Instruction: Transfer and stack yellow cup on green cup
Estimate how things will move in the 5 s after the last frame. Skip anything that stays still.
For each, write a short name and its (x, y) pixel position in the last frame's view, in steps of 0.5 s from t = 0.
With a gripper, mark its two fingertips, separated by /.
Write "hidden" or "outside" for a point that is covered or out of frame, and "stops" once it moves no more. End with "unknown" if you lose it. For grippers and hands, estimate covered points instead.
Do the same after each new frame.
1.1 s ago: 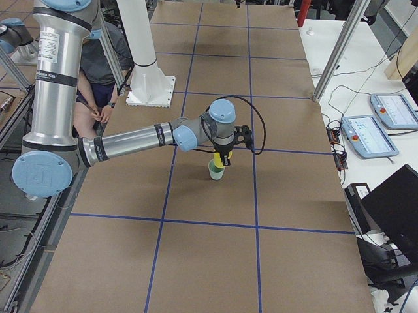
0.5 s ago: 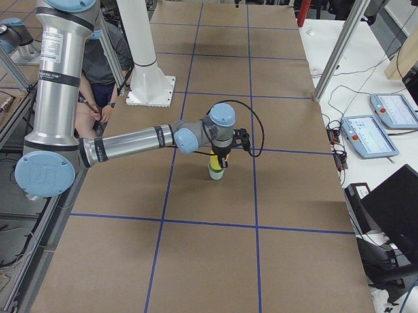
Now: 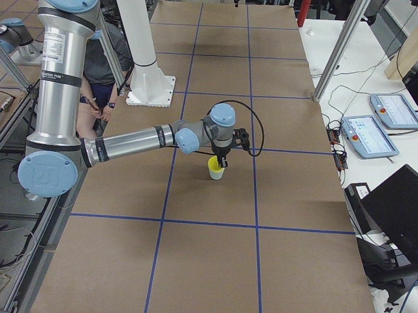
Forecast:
robot's left gripper: (238, 1)/(236, 7) outside/(236, 6) outside outside outside stops
robot's right gripper: (220, 162)/(221, 165) (221, 152)/(226, 168) (230, 161)/(235, 180) (225, 176)/(230, 196) (213, 199)/(214, 221) (211, 205)/(210, 227) stops

